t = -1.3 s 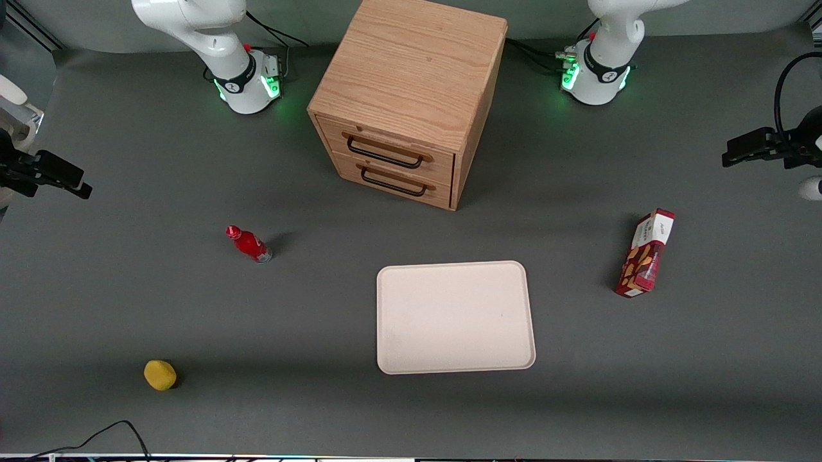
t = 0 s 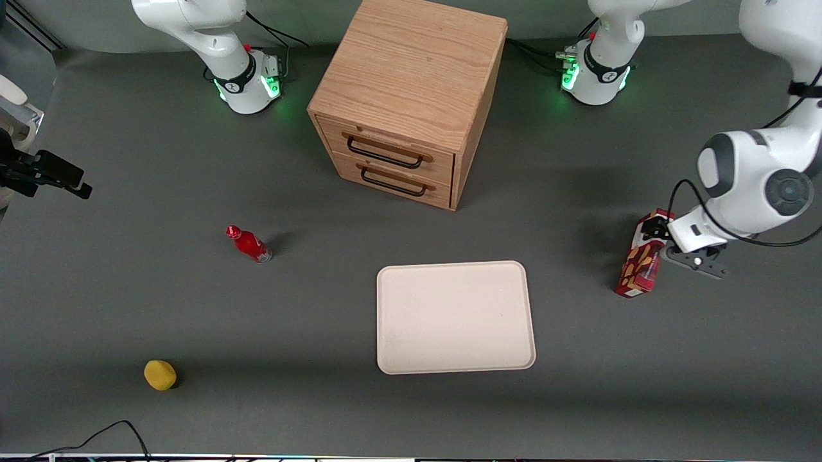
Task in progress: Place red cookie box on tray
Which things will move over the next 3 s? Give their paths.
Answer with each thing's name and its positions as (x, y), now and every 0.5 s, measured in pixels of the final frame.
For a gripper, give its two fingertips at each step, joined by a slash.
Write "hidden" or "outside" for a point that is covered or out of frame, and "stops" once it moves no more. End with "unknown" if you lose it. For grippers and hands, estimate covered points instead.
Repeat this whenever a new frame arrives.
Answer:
red cookie box: (645, 253) (665, 252) (682, 251) (594, 246) (529, 288) (516, 294) (516, 294)
right gripper: (643, 236)/(650, 225) (662, 241)/(668, 229) (676, 245)/(681, 232) (583, 243)/(585, 230) (516, 284)/(516, 273) (513, 288)/(513, 277) (575, 244)/(575, 232)

